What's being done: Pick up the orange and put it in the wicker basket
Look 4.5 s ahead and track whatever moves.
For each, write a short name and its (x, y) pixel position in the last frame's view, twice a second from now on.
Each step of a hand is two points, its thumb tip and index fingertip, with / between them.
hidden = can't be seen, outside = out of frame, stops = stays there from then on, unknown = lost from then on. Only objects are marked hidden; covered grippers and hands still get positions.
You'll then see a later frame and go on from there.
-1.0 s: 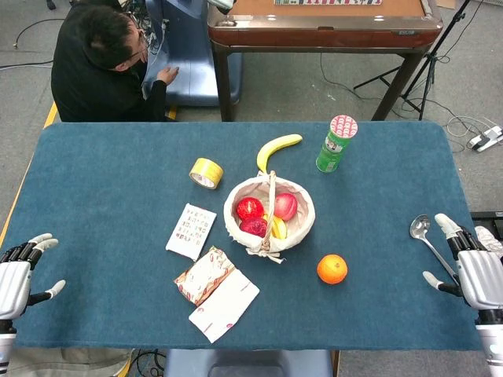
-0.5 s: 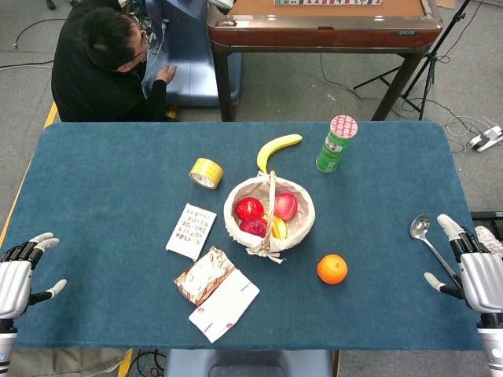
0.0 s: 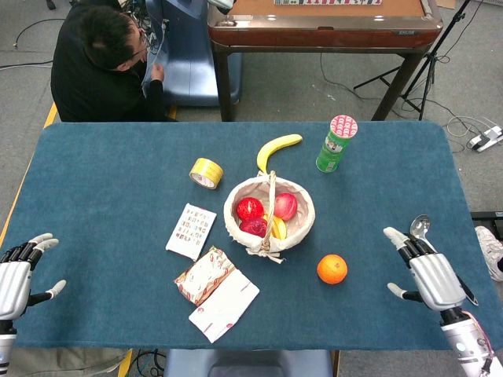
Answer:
orange: (332, 269) (332, 269) (332, 270) (333, 268) (342, 257) (333, 223) (311, 219) (288, 225) (293, 222) (293, 222)
left robot hand: (65, 281)/(57, 241) (61, 284)/(54, 244) (60, 284)/(53, 245) (59, 284)/(52, 245) (57, 284)/(50, 244) (57, 284)/(49, 245) (57, 284)/(49, 247) (57, 284)/(49, 247) (56, 283)/(49, 247) (59, 281)/(53, 244)
right robot hand: (389, 285)/(385, 229) (351, 285)/(334, 236) (342, 286)/(323, 246) (338, 284)/(323, 253) (345, 272)/(332, 240) (335, 240)/(324, 207) (314, 236)/(302, 201) (312, 232)/(299, 188) (340, 231)/(329, 185) (399, 253)/(401, 205)
person's hand: (154, 64)/(160, 64) (141, 62)/(147, 62) (148, 70)/(152, 71) (199, 63)/(202, 67) (202, 59)/(204, 64) (195, 57)/(199, 60) (155, 67)/(161, 67) (159, 53)/(167, 57) (168, 55)/(178, 55) (174, 58)/(182, 59)

